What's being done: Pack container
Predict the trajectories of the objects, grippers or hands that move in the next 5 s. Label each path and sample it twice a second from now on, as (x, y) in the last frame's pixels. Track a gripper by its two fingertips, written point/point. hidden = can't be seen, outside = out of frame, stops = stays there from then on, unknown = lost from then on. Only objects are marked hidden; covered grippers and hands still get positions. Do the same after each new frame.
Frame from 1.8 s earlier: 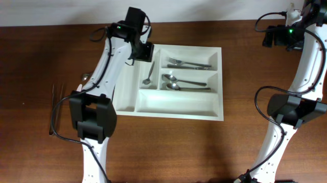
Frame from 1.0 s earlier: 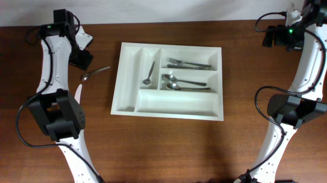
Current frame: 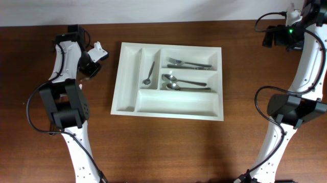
small metal teaspoon: (93, 72) (92, 70) (102, 52) (135, 52) (146, 63) (153, 70) stops
robot's left gripper: (95, 74)/(95, 74) (94, 71)/(94, 71) (106, 49)/(106, 49) (143, 53)/(143, 53) (153, 66)/(153, 66) (134, 69)/(150, 69) (74, 60)/(94, 57) (79, 73)/(96, 71) (73, 102)/(91, 98) (69, 104)/(91, 99) (71, 107)/(90, 103)

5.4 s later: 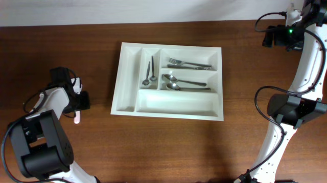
pink plastic knife: (78, 104) (79, 101) (92, 90) (112, 74) (123, 72) (131, 80) (134, 82) stops
robot's left gripper: (77, 107)/(87, 105) (81, 107)/(83, 107) (79, 77)/(81, 76) (113, 69)/(115, 69) (125, 75)/(127, 75) (125, 79)/(136, 80) (93, 79)/(110, 78) (34, 100)/(53, 93) (46, 112)/(64, 107) (52, 107)/(65, 105) (54, 108)/(67, 106)

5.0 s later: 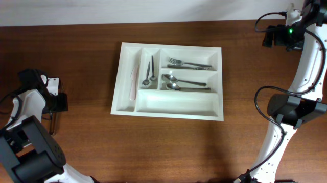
long metal tongs: (56, 110) (61, 109) (100, 83) (145, 66) (171, 88) (177, 101) (175, 105) stops
robot's left gripper: (54, 108)/(67, 106) (65, 110)/(65, 110) (67, 65)/(67, 65) (152, 71)/(152, 71) (179, 96)/(179, 96) (175, 103)/(175, 103) (175, 92)/(177, 110) (97, 43)/(119, 52) (64, 53)/(89, 56) stops
robot's right gripper: (264, 43)/(289, 46) (264, 43)/(289, 46) (264, 43)/(289, 46) (264, 43)/(289, 46) (264, 43)/(289, 46) (264, 43)/(289, 46) (264, 43)/(289, 46) (264, 43)/(289, 46) (264, 43)/(289, 46) (264, 43)/(289, 46) (271, 26)/(303, 26)

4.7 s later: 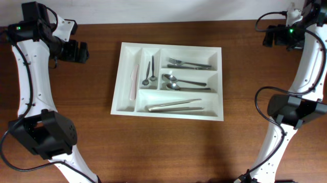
robot's left gripper: (64, 53)/(89, 56) (64, 53)/(89, 56) (64, 54)/(89, 56) (64, 54)/(89, 56) (64, 54)/(89, 56) (64, 54)/(89, 56) (64, 54)/(89, 56) (64, 54)/(89, 56) (57, 47)/(85, 50) (10, 85)/(71, 102) (40, 146)/(86, 154)
robot's right gripper: (264, 43)/(290, 46) (279, 32)/(323, 25) (320, 138)/outside (270, 123)/(319, 113) (234, 110)/(266, 103) (232, 108)/(260, 105) (235, 107)/(263, 107) (233, 111)/(260, 111) stops

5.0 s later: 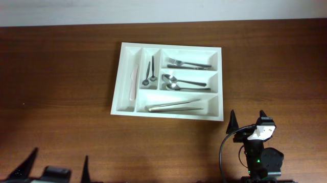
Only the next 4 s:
robot's left gripper: (40, 146)/(86, 154) (59, 127)/(97, 135) (75, 114)/(109, 120) (86, 110)/(115, 115) (74, 114)/(104, 112) (72, 117)/(101, 112) stops

